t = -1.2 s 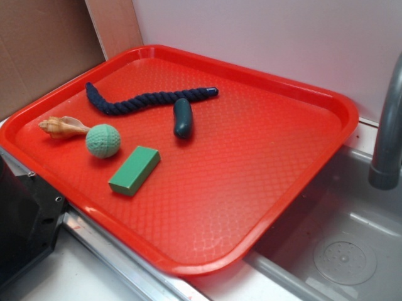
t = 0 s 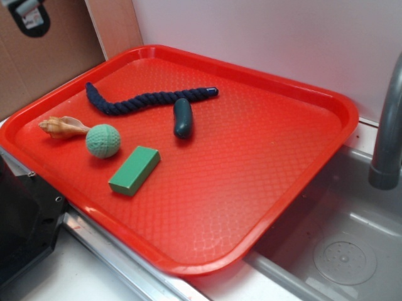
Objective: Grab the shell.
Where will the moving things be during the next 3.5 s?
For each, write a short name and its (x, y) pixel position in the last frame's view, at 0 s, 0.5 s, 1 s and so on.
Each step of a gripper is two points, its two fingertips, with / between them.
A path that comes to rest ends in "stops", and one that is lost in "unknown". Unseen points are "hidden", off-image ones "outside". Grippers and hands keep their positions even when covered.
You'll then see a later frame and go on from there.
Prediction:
tan spiral seashell: (67, 128) (67, 128) (67, 128) (67, 128) (67, 128) (66, 129) (66, 105) (79, 58)
robot's right gripper: (31, 8)/(45, 26) (57, 40)/(61, 65) (65, 73)/(67, 102) (57, 102)/(58, 133) (61, 118)/(63, 149) (60, 125)/(63, 147) (52, 113)/(63, 134) (70, 65)/(87, 79)

